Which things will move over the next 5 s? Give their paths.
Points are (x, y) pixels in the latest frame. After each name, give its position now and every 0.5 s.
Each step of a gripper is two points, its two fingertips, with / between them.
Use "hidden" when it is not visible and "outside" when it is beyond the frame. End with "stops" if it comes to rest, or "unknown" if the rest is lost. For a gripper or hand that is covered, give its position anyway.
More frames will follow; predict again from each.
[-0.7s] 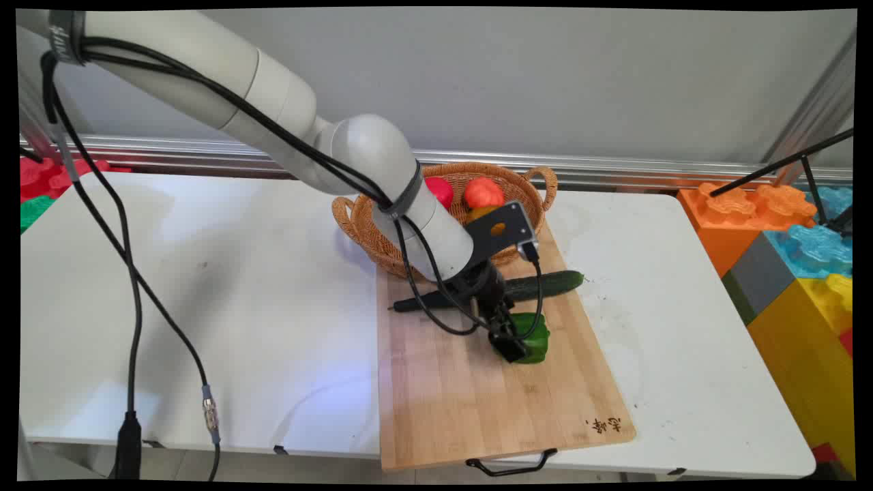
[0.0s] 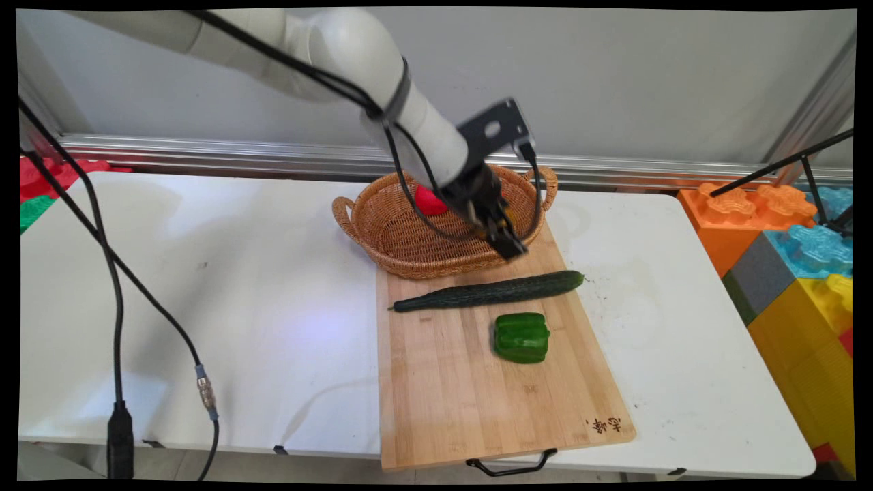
yellow bell pepper: (492, 221) (492, 221) (492, 221) (492, 221) (493, 222) (494, 224) (490, 228) (484, 233) (464, 274) (443, 314) (431, 338)
black robot gripper: (516, 255)/(509, 220) (506, 250)/(500, 217) (497, 245)/(490, 213) (490, 241)/(483, 211) (489, 241)/(482, 212) (488, 241)/(483, 215) (480, 245)/(474, 216) (471, 251)/(465, 221) (450, 291)/(446, 261) (429, 331)/(426, 301) (416, 355)/(415, 325)

